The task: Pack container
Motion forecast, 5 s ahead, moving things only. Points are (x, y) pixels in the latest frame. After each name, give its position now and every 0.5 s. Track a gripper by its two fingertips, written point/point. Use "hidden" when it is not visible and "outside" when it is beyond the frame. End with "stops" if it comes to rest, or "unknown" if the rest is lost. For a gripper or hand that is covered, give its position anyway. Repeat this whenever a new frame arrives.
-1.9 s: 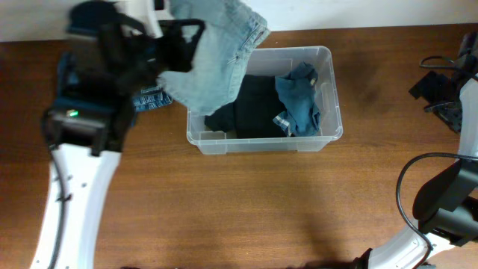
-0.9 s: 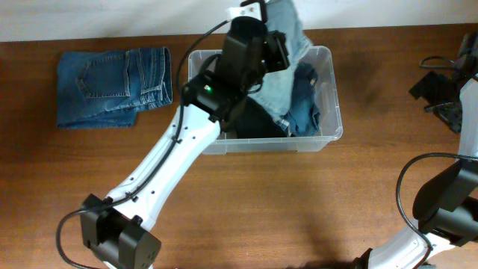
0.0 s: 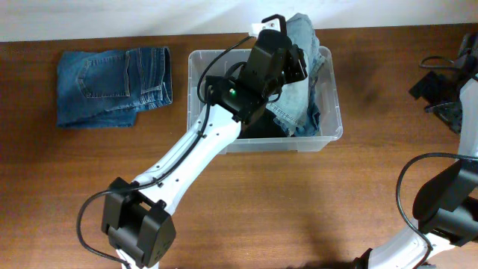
light blue folded jeans: (295, 76) (301, 72) (299, 75) (285, 87) (268, 92) (258, 98) stops
robot's left gripper: (296, 55)/(300, 54) (307, 46)/(311, 46) (299, 58)/(303, 57) (293, 70)/(296, 68) (244, 80)/(247, 78) (203, 88)/(229, 79) (201, 67)/(231, 65) (218, 82)/(219, 82) (219, 84)/(220, 84) (243, 72)/(243, 72) (254, 94)/(254, 94)

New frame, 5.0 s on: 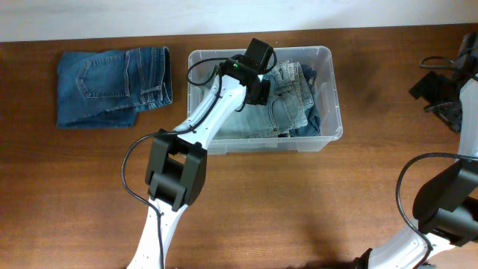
robot's left gripper: (254, 94)/(254, 94) (266, 72)/(266, 72) (278, 78)/(278, 78) (289, 85)/(289, 85) (278, 96)/(278, 96) (278, 118)/(278, 118) (280, 105)/(289, 108) (203, 71)/(227, 75) (187, 66)/(212, 71) (198, 74)/(209, 76) (199, 75)/(202, 75)

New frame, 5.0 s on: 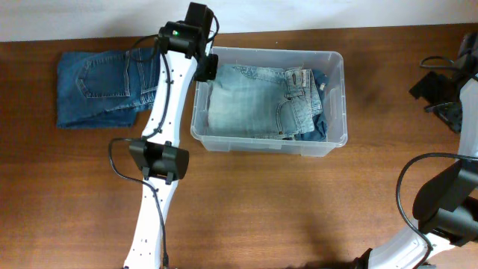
light blue folded jeans: (263, 102) (250, 94) (248, 90) (248, 96) (253, 99) stops
clear plastic bin: (270, 101) (258, 92) (256, 87) (255, 93) (260, 96) stops
robot's left gripper: (199, 75)/(202, 75) (185, 76)/(187, 76) (182, 76)/(184, 76) (183, 79)/(185, 79) (191, 81)/(193, 81) (185, 83)/(208, 82) (160, 61)/(194, 57) (78, 41)/(118, 31) (27, 62)/(66, 53) (25, 93)/(57, 80) (52, 101)/(78, 88)

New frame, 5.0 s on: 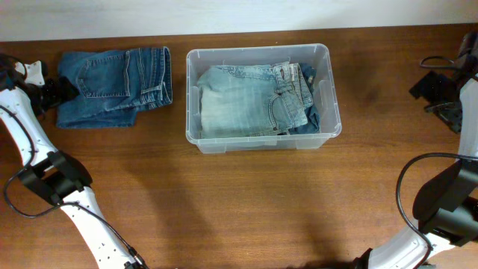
dark blue folded jeans: (113, 87) (113, 86) (113, 86) (120, 80) (112, 55) (160, 46) (248, 50) (299, 56) (318, 61) (318, 65) (310, 72)
robot's left gripper: (52, 101)/(78, 88) (65, 98)/(90, 86) (75, 94)/(81, 91) (80, 83)/(83, 81) (83, 14)/(86, 13) outside outside/(242, 1) (301, 16)/(306, 18) (326, 21)/(330, 24) (326, 28)/(330, 31) (318, 37)/(322, 39)

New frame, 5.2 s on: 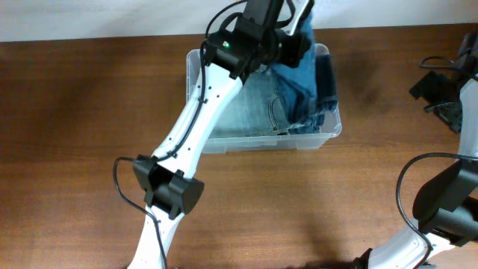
dark blue folded jeans: (305, 76) (284, 84) (263, 93) (258, 94) (258, 94) (259, 95) (260, 97) (258, 94) (255, 93) stops
robot's left gripper: (304, 45)/(308, 47) (251, 59)/(283, 68) (187, 44)/(223, 55) (175, 43)/(211, 55) (211, 54)/(217, 56) (218, 74)/(219, 74) (225, 75)/(226, 76) (225, 66)/(226, 67) (224, 58)/(226, 59) (216, 54)/(218, 54) (218, 82)/(218, 82)

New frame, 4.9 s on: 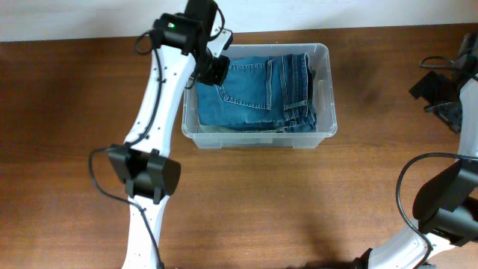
robot's left gripper: (216, 80)/(216, 80) (218, 102)/(218, 102) (238, 65)/(238, 65) (290, 87)/(290, 87) (292, 89)/(292, 89) (293, 64)/(293, 64) (293, 71)/(293, 71) (288, 76)/(288, 76) (287, 102)/(287, 102) (295, 111)/(295, 111) (271, 75)/(271, 75)

